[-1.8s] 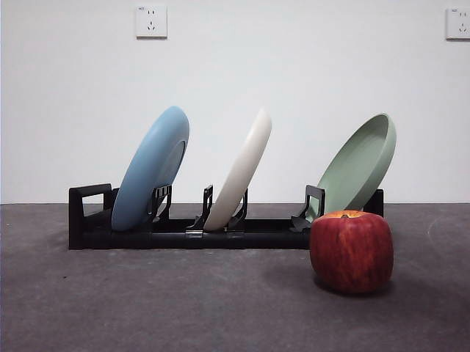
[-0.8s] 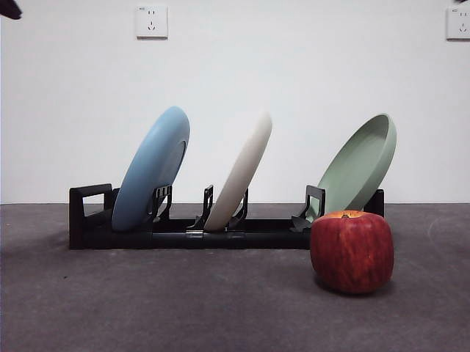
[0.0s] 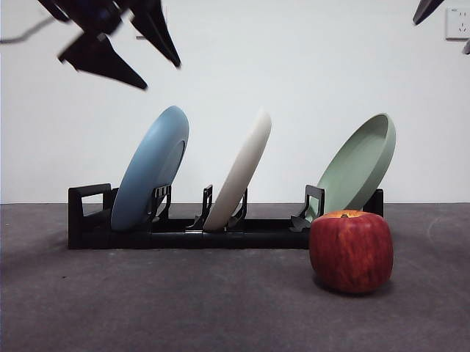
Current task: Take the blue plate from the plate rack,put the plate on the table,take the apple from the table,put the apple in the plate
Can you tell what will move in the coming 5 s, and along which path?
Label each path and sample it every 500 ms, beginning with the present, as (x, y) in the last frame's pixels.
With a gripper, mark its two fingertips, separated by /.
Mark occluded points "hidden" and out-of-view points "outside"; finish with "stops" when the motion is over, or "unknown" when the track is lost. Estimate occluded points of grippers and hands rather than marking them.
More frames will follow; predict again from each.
blue plate: (151, 169) (149, 167) (123, 65) (102, 3) (104, 77) (146, 211) (148, 278) stops
red apple: (352, 252) (352, 252) (352, 252) (352, 252) (352, 252) (352, 252) (352, 252) (352, 252) (352, 252) (355, 252) (263, 212)
left gripper: (146, 88)/(179, 66) (164, 118)/(181, 119) outside outside outside (198, 209)/(203, 219) (201, 293)/(206, 307) outside outside outside outside
right gripper: (415, 24)/(463, 53) (415, 24)/(463, 53) (415, 24)/(464, 53) (416, 26)/(465, 54) (418, 28)/(467, 56) (419, 29)/(469, 57) (419, 32)/(468, 60) (362, 51)/(428, 95) (309, 183)/(382, 191) (317, 268)/(386, 251) (223, 234)/(293, 221)

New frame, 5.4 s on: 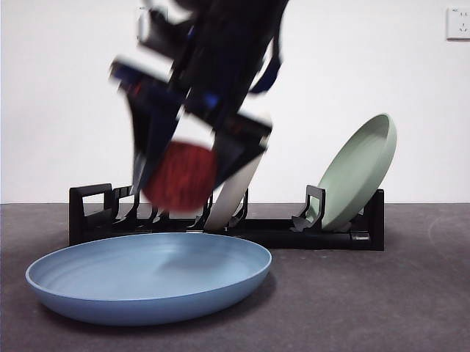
red apple: (179, 177) (161, 240) (155, 245) (147, 245) stops
right gripper: (137, 194)/(208, 188) (118, 265)/(194, 250) (117, 256)/(198, 244) (157, 115)/(242, 131) outside (359, 2)/(365, 7) (360, 37)/(365, 42) (361, 81)/(366, 88) (360, 81)/(365, 89) (361, 82)/(366, 89) (380, 62)/(385, 69)

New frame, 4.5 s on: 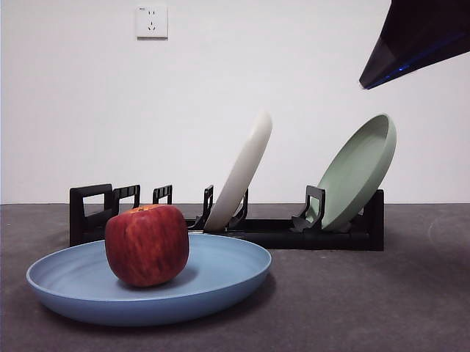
right gripper: (361, 82)/(366, 89) (382, 60)/(386, 67) (402, 40)/(406, 47) outside outside outside outside outside outside outside outside

